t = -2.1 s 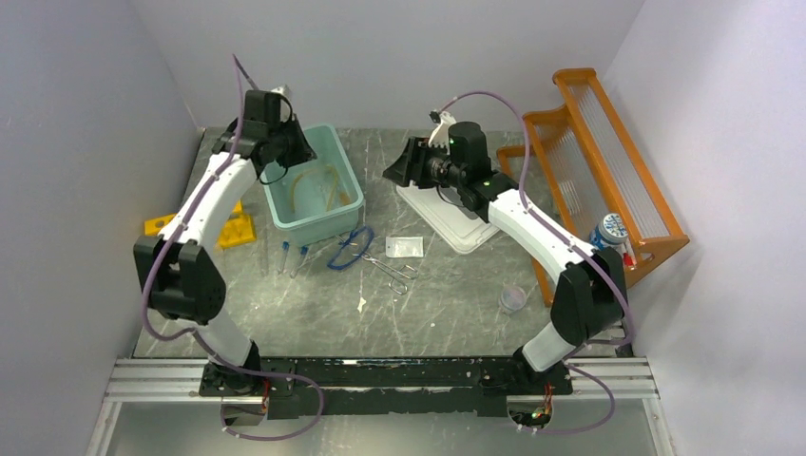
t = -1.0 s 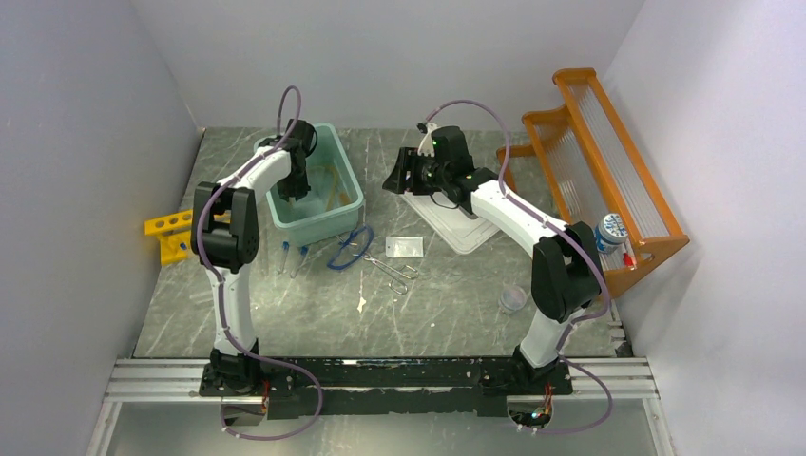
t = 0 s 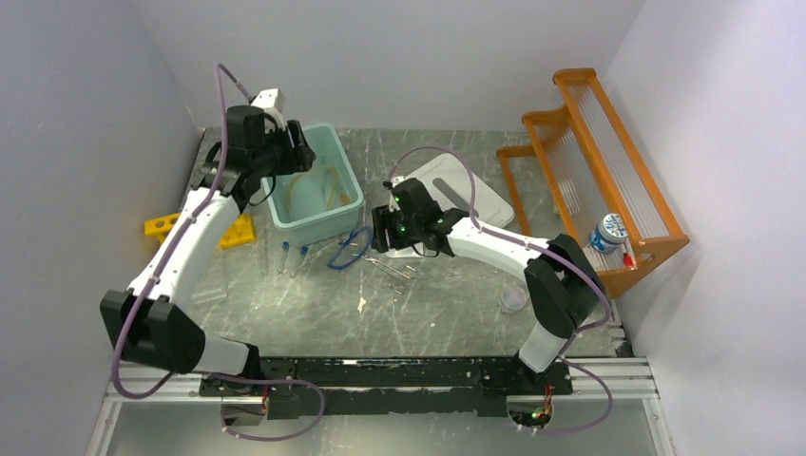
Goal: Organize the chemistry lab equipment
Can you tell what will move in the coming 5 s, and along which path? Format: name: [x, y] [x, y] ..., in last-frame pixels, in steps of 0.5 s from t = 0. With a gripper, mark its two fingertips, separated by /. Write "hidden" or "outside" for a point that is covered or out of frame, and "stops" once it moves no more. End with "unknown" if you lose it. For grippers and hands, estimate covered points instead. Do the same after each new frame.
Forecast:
small white packet: [404, 247] [404, 247] [404, 247] [404, 246] [406, 240] [410, 214] [394, 183] [383, 173] [334, 157] [315, 176] [306, 196]
robot's left gripper: [293, 157]/[315, 155] [277, 191]/[310, 188] [275, 193]/[310, 190] [280, 188]/[313, 185] [284, 178]/[315, 175] [324, 175]/[346, 172] [392, 197]/[401, 192] [392, 188]/[392, 188] [340, 168]/[340, 168] [325, 202]/[325, 202] [312, 208]/[320, 208]
robot's right gripper: [374, 244]/[392, 239] [381, 252]/[402, 252] [392, 248]/[413, 244] [403, 242]/[423, 240] [409, 240]/[409, 240] [411, 201]/[411, 201] [397, 179]/[397, 179] [399, 179]/[411, 180] [413, 177]/[428, 179] [405, 185]/[419, 188] [400, 189]/[414, 192]

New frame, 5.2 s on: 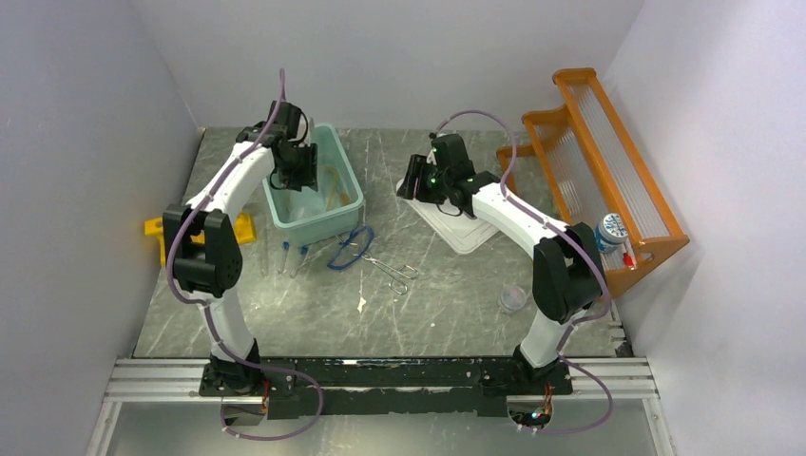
blue safety glasses: [351, 248] [351, 248] [351, 248] [359, 253] [372, 261] [376, 262] [378, 262] stops
metal crucible tongs: [384, 267] [384, 267] [384, 268] [394, 276] [411, 286] stops
robot's left gripper: [303, 190]/[317, 189] [280, 150]/[305, 149] [282, 158]/[307, 156] [285, 160]/[310, 159] [294, 162]/[317, 160] [295, 162]/[317, 160] [287, 171]/[309, 166] [283, 184]/[305, 177] stops
robot's right gripper: [398, 194]/[415, 196] [378, 252]/[396, 244] [379, 276]/[392, 267] [388, 275]/[393, 271] [414, 295]/[421, 290] [393, 283]/[406, 273] [367, 256]/[382, 243] [363, 271]/[370, 262] [360, 268]/[372, 251] [364, 260]/[371, 252] [368, 263]/[369, 261]

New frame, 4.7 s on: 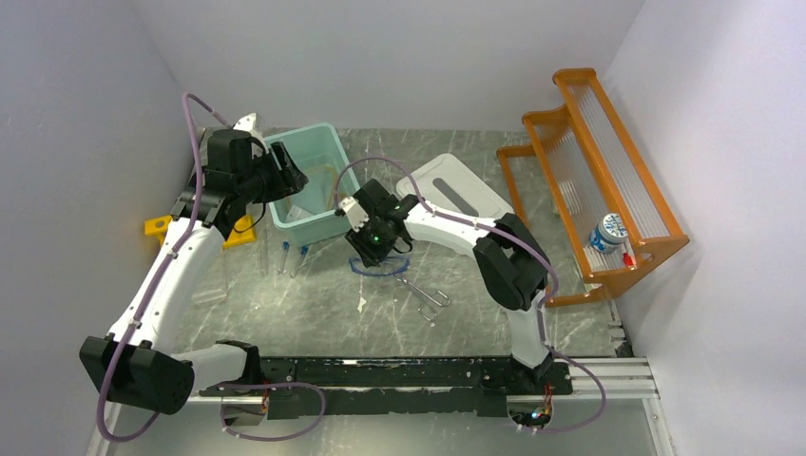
blue safety glasses: [379, 265] [385, 263] [386, 217] [365, 178] [359, 166] [357, 166] [321, 145] [299, 190] [309, 195] [310, 195] hidden
robot's left gripper: [284, 185]/[305, 178] [284, 185]/[306, 178] [319, 188]/[336, 181] [358, 179]/[364, 171] [353, 165]/[355, 160] [350, 162]/[350, 162] [324, 140]/[325, 140] [305, 186]/[306, 186] [289, 193]/[299, 190] [289, 168]/[301, 165] [296, 157]/[313, 157]
robot's right gripper: [366, 265]/[372, 258] [370, 260]/[371, 258] [381, 201]/[382, 201] [361, 150]/[361, 150] [357, 145]/[358, 145] [358, 145]/[359, 151] [386, 142]/[396, 152] [401, 189]/[420, 194] [389, 245]/[409, 238] [386, 261]/[405, 252] [377, 255]/[387, 250]

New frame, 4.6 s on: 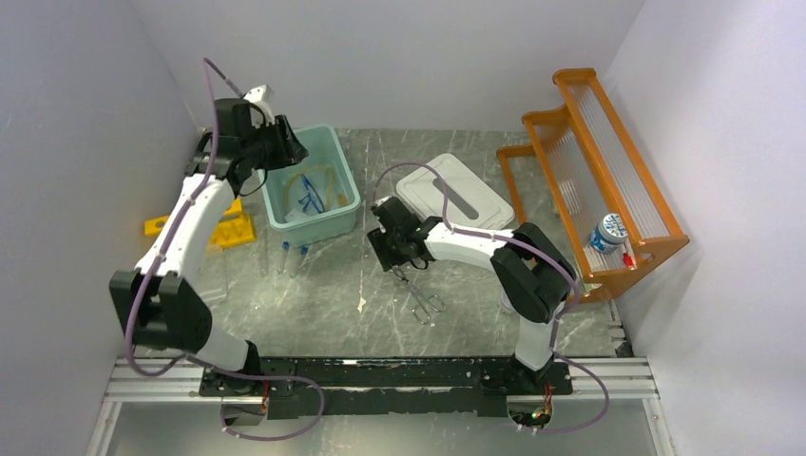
metal crucible tongs: [413, 290] [411, 286] [409, 281] [407, 277] [407, 277] [404, 276] [401, 259] [376, 185] [320, 152] [326, 187] [331, 193]
robot's left gripper: [292, 155]/[307, 152] [295, 160]/[313, 159] [305, 171]/[322, 170] [360, 212]/[378, 215] [386, 263]/[403, 265] [410, 271]/[417, 272] [418, 258]/[418, 258] [387, 178]/[388, 178] [321, 152]/[322, 152] [336, 179]/[336, 179] [336, 190]/[346, 187]
robot's right gripper: [384, 263]/[402, 254] [377, 251]/[384, 248] [380, 246]/[382, 245] [395, 225]/[396, 225] [404, 224]/[405, 224] [405, 219]/[406, 219] [399, 209]/[415, 213] [410, 171]/[431, 175] [411, 188]/[432, 192] [411, 197]/[431, 201] [410, 199]/[430, 204]

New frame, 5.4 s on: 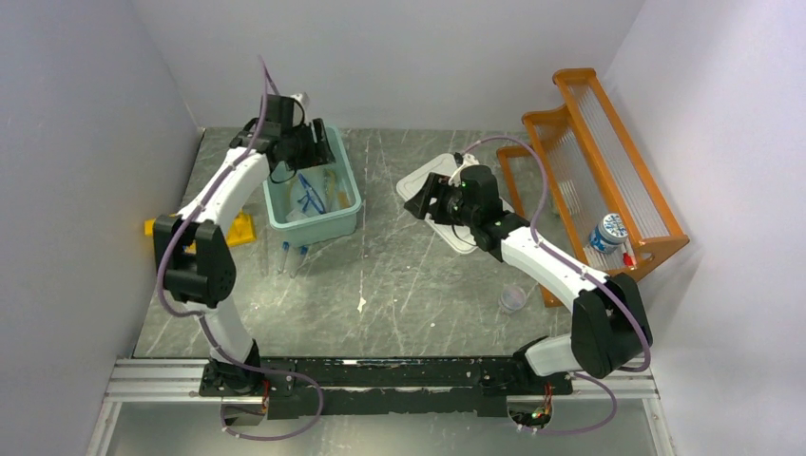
teal plastic bin: [309, 184] [309, 184] [322, 181] [339, 177] [346, 175] stops
small white packet: [296, 215] [296, 215] [307, 212] [324, 207] [332, 204] [332, 204] [332, 204] [332, 204] [332, 204] hidden hidden
blue safety glasses: [310, 195] [310, 195] [320, 192] [334, 188] [341, 185] [341, 185] [341, 185] [341, 185] [341, 185] [341, 185] hidden
metal crucible tongs: [329, 191] [329, 191] [339, 188] [354, 183] [360, 180] [360, 180] [360, 180] [360, 180] [360, 180] hidden hidden
clear test tube: [263, 254] [263, 254] [263, 254] [263, 254] [263, 254] [264, 254] [269, 253] [284, 234] [305, 191] [322, 178] [322, 183]
tan rubber tubing: [310, 189] [310, 189] [322, 186] [338, 182] [345, 180] stops
robot's left gripper: [312, 164]/[334, 160] [234, 170]/[245, 166] [263, 197]/[271, 195] [296, 193]/[307, 191] [259, 231]/[283, 225] [256, 242]/[275, 237] [265, 245]/[270, 243] [274, 218]/[279, 217] [297, 179]/[301, 179] [321, 174]/[325, 173] [321, 178]/[327, 178]
robot's right gripper: [406, 205]/[426, 208] [404, 206]/[424, 209] [404, 208]/[424, 211] [404, 210]/[424, 212] [404, 211]/[425, 213] [404, 211]/[425, 213] [406, 212]/[426, 215] [403, 202]/[423, 203] [343, 207]/[362, 197] [310, 210]/[328, 201] [312, 204]/[316, 201]

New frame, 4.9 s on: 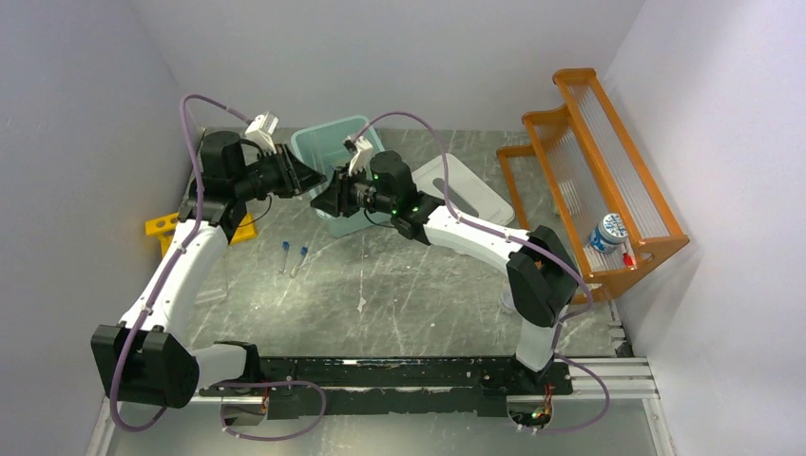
yellow test tube rack: [200, 229] [200, 229] [200, 229] [200, 229] [200, 229] [200, 229] [201, 229] [203, 227] [216, 226] [237, 222] [237, 221]
clear test tube: [322, 184] [322, 174] [320, 174] [301, 168] hidden hidden hidden hidden hidden hidden hidden
robot's left gripper: [322, 178]/[326, 177] [315, 165]/[326, 164] [311, 167]/[320, 167] [310, 168]/[315, 168] [232, 152]/[240, 151] [203, 169]/[210, 166] [197, 167]/[204, 164] [204, 175]/[210, 172] [220, 177]/[226, 174] [254, 177]/[260, 175] [255, 177]/[261, 176]
robot's right gripper: [311, 203]/[316, 201] [315, 213]/[318, 209] [318, 215]/[321, 211] [315, 219]/[327, 205] [338, 203]/[358, 189] [352, 229]/[372, 218] [353, 231]/[372, 220] [353, 231]/[373, 220] [356, 231]/[375, 221] [359, 228]/[379, 219] [361, 227]/[380, 218]

